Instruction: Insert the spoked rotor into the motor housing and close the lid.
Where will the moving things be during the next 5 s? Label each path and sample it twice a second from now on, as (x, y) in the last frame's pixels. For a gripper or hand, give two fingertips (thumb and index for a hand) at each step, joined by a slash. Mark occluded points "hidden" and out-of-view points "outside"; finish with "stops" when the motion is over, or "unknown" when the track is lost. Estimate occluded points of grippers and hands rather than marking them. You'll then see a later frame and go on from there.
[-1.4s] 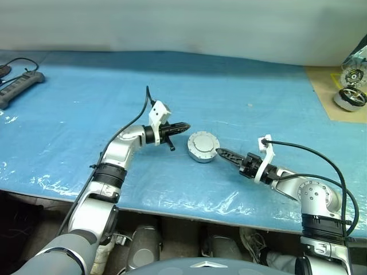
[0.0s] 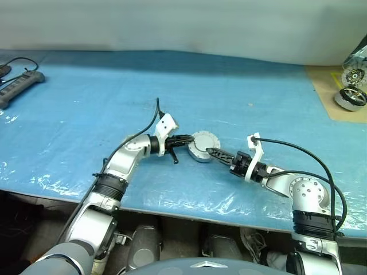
round silver motor housing with lid: (204, 147) (204, 144) (199, 141) (197, 139) (197, 126) (194, 121) (193, 122) (193, 124) (185, 121) (170, 113) (157, 112)
left gripper: (194, 138)/(193, 141) (193, 137)/(192, 140) (194, 136)/(192, 139) (186, 117)/(185, 119) (174, 121)/(173, 123) (178, 125)/(176, 128) (197, 120)/(192, 129) (203, 116)/(197, 128) (193, 113)/(189, 125) (176, 105)/(173, 116) (162, 103)/(160, 115)
right gripper: (206, 150)/(209, 156) (205, 145)/(207, 154) (206, 144)/(207, 151) (207, 141)/(208, 148) (207, 128)/(207, 136) (206, 124)/(205, 132) (205, 125)/(205, 132) (205, 126)/(205, 134) (205, 126)/(207, 134) (210, 125)/(213, 132) (214, 126)/(217, 133)
human hand: outside outside outside outside outside outside (330, 184)/(332, 168) (344, 181)/(351, 169) outside outside outside

